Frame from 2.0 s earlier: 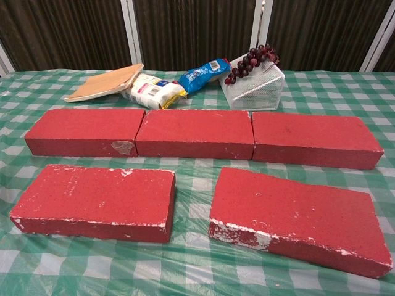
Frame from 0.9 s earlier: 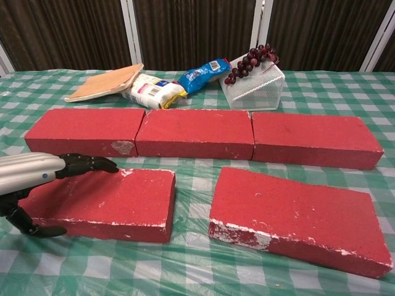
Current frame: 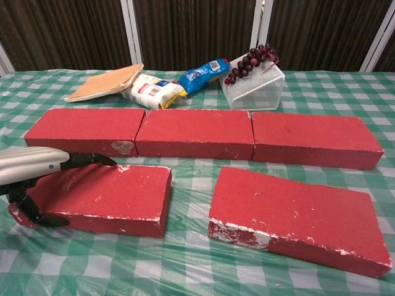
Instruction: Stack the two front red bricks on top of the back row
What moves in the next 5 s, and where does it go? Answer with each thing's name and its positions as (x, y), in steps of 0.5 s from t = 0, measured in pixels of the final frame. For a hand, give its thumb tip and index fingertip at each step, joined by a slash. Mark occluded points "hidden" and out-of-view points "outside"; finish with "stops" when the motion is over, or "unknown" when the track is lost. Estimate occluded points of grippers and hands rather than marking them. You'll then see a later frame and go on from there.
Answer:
red brick with chipped edges: (94, 197) (104, 137) (122, 102) (138, 108) (140, 112) (141, 114) stops
left robot hand: (69, 223)/(117, 165) (81, 163)/(121, 105) (104, 120)/(137, 74) (122, 124)/(152, 81) (124, 127)/(155, 85) (124, 129)/(155, 87) (123, 130)/(154, 89) (121, 126)/(153, 82) (78, 131)/(112, 76) (11, 156)/(39, 92) (0, 170)/(15, 107)
right robot hand: outside outside outside outside outside outside outside outside outside (365, 215)/(332, 139) (303, 254)/(274, 170)

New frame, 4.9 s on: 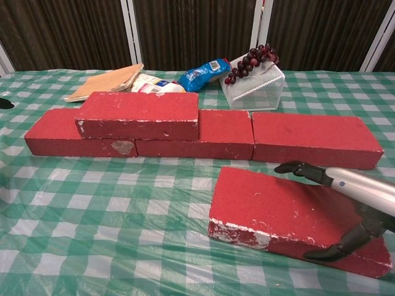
red brick with large white patch: (297, 221) (298, 219) (302, 193) (291, 109) (285, 91) (285, 101) (276, 108) (273, 113) (272, 115) (271, 117) (270, 118)
left robot hand: (0, 170)/(14, 106) (0, 171)/(16, 109) (0, 173)/(15, 110) (0, 171)/(11, 108) (0, 175)/(11, 113) (0, 177)/(11, 114) (0, 179)/(12, 116) (0, 181)/(14, 118) stops
right robot hand: (304, 255)/(274, 170) (298, 250)/(275, 171) (302, 223)/(280, 148) (296, 136)/(270, 72) (294, 110)/(257, 60) (292, 117)/(262, 73) (283, 124)/(256, 82) (279, 129)/(252, 87) (278, 131)/(252, 89) (276, 132)/(252, 90) (275, 134)/(251, 89)

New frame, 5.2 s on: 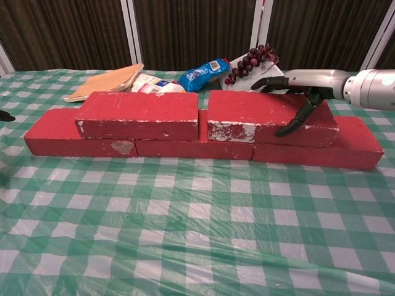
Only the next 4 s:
red brick with large white patch: (270, 118) (270, 120) (270, 120) (270, 120) (270, 120) (270, 120) (265, 120) (260, 120) (260, 120)
right robot hand: (275, 134)/(251, 88) (276, 138)/(251, 92) (280, 130)/(256, 83) (313, 107)/(289, 57) (369, 97)/(350, 63) (350, 119)/(331, 86) (336, 124)/(318, 92) (335, 123)/(316, 93) (341, 121)/(320, 94)

